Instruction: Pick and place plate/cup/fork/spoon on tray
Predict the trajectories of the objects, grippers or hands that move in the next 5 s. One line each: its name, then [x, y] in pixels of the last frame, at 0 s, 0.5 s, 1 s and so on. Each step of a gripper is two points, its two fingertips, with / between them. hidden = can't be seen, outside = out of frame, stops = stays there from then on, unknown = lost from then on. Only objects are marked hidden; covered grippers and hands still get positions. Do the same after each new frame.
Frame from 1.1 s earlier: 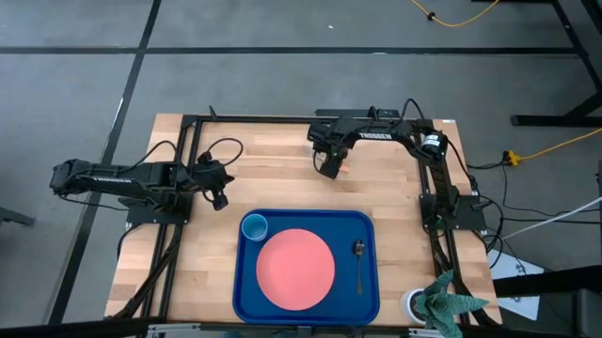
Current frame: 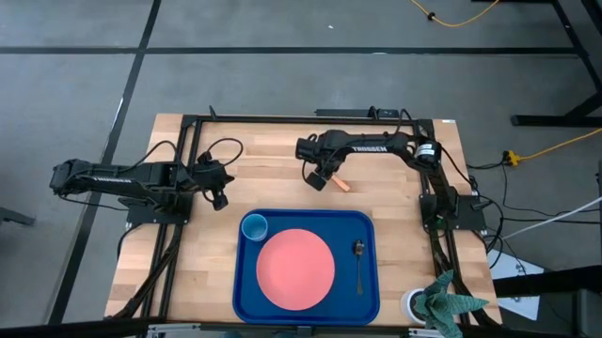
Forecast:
fork with peach handle: [330, 173] [332, 176] [334, 180] [337, 192] [345, 237] [347, 263] [341, 263] stops
robot's left gripper: [234, 179]/[234, 179] [234, 179]/[234, 179] [234, 179]/[234, 179] [234, 179]/[234, 179] [235, 181]/[235, 181] [235, 181]/[235, 181] [235, 181]/[235, 181] [235, 181]/[235, 181] [235, 181]/[235, 181] [236, 185]/[236, 185] [246, 190]/[246, 190]
robot's right gripper: [327, 174]/[330, 169] [333, 183]/[337, 179] [332, 186]/[333, 184] [333, 198]/[336, 196] [347, 259]/[350, 260] [347, 268]/[350, 268] [339, 268]/[347, 269] [338, 270]/[345, 271] [327, 281]/[335, 280] outside [410, 335]/[397, 333]

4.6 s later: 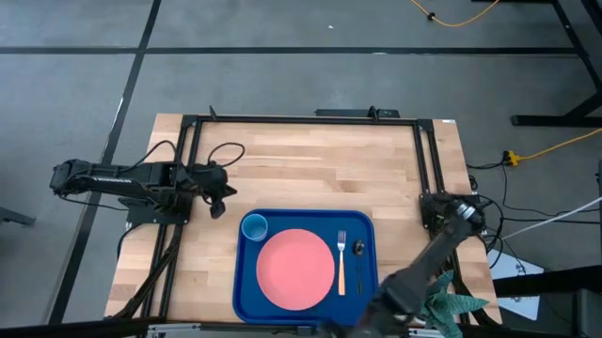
robot's left gripper: [237, 191]/[237, 191] [247, 191]/[247, 191] [251, 189]/[251, 189] [250, 177]/[250, 177] [249, 167]/[249, 167] [249, 165]/[249, 165] [251, 170]/[251, 170] [250, 180]/[250, 180] stops
robot's right gripper: outside [431, 319]/[417, 320] [480, 291]/[465, 293] [501, 267]/[486, 267] [481, 229]/[468, 222] [431, 206]/[424, 197] [409, 214]/[403, 205] [394, 218]/[390, 210] [381, 209]/[379, 202] stops

